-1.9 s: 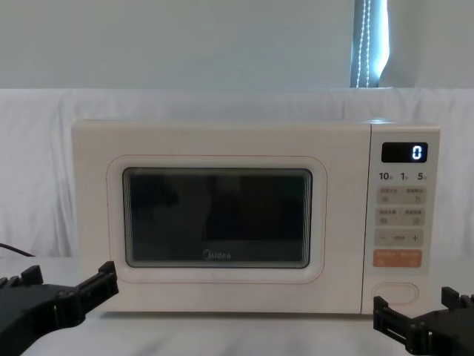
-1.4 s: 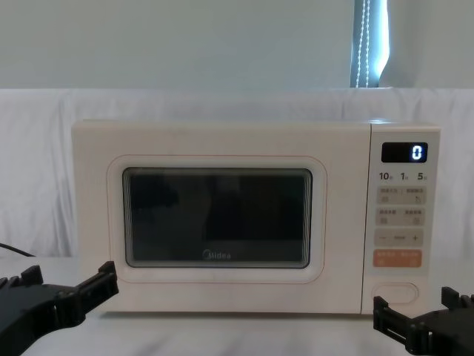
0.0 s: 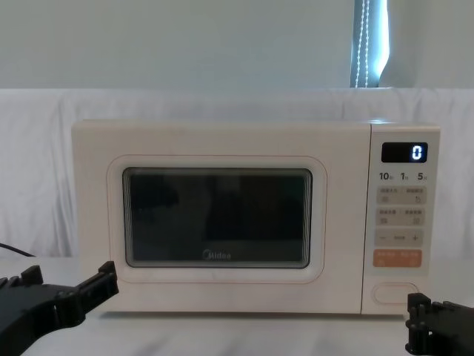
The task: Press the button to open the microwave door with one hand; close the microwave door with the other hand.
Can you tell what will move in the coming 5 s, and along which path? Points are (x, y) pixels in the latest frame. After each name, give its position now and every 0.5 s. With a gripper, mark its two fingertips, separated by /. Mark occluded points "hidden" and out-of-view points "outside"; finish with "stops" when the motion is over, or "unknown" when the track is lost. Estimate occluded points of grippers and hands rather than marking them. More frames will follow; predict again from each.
right gripper: (411, 301)/(417, 300) (409, 300)/(415, 300) (404, 300)/(410, 299) (399, 296)/(405, 295) (397, 291)/(403, 290) (398, 293)/(403, 292) (398, 295)/(403, 294) (396, 295)/(401, 295) (394, 296)/(400, 295) stops

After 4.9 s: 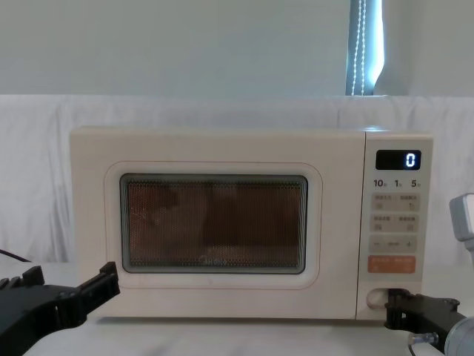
white microwave door with window: (218, 225) (218, 225) (212, 244) (184, 248) (156, 251) (144, 254) stops
left gripper: (36, 273)/(111, 270) (36, 273)/(111, 270) (36, 273)/(111, 270) (35, 273)/(110, 270) (34, 272)/(110, 269) (34, 272)/(110, 269) (34, 272)/(110, 269) (34, 272)/(110, 269) (38, 272)/(106, 269) (45, 271)/(100, 269) (51, 271)/(94, 269)
right gripper: (391, 295)/(396, 294) (390, 295)/(396, 294) (390, 293)/(395, 292) (399, 294)/(404, 293) (408, 294)/(414, 293) (418, 292)/(424, 291) (429, 288)/(435, 287) (440, 284)/(446, 283) (444, 282)/(450, 281) stops

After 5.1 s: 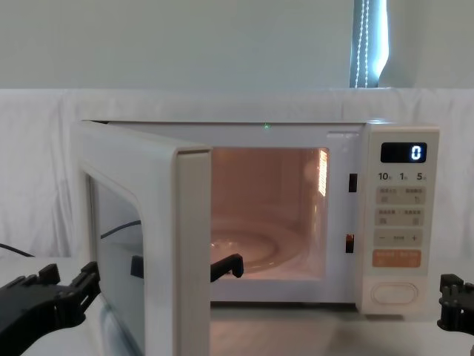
white microwave door with window: (144, 255) (144, 255) (144, 255) (144, 255) (144, 255) (144, 255) (164, 254) (192, 249) (206, 243) (216, 237) (221, 231)
left gripper: (53, 271)/(93, 269) (64, 272)/(81, 271) (70, 273)/(75, 273) (71, 253)/(76, 253) (73, 205)/(78, 205) (76, 161)/(81, 161) (112, 158)/(117, 159) (143, 164)/(148, 165) (170, 162)/(175, 163) (197, 156)/(202, 157) (217, 154)/(222, 155)

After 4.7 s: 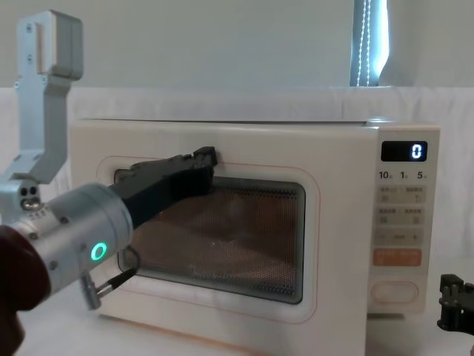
white microwave door with window: (220, 234) (222, 229) (223, 225) (223, 223) (222, 220) (224, 219) (225, 219) (223, 218) stops
left gripper: (208, 154)/(213, 155) (222, 154)/(227, 155) (224, 156)/(229, 158) (228, 152)/(234, 154) (233, 148)/(238, 149) (237, 145)/(242, 147) (240, 146)/(245, 147) (241, 146)/(246, 147) (241, 146)/(247, 148) (226, 152)/(232, 154) (186, 177)/(191, 178)

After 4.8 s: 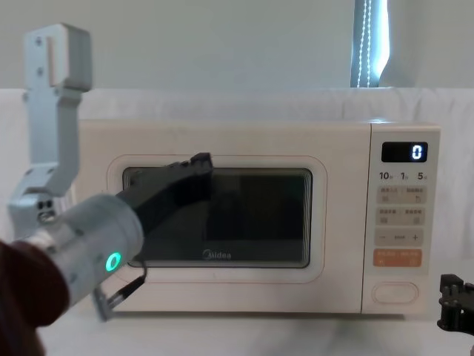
left gripper: (204, 159)/(209, 161) (159, 203)/(165, 204) (116, 245)/(122, 245) (99, 260)/(105, 261) (98, 262)/(104, 263) (88, 262)/(115, 260) (76, 262)/(129, 257) (67, 264)/(138, 257) stops
right gripper: (444, 282)/(450, 281) (444, 282)/(450, 281) (444, 282)/(450, 281) (444, 282)/(450, 281) (444, 282)/(450, 281) (434, 282)/(458, 280) (421, 282)/(468, 278) (413, 283)/(473, 278) stops

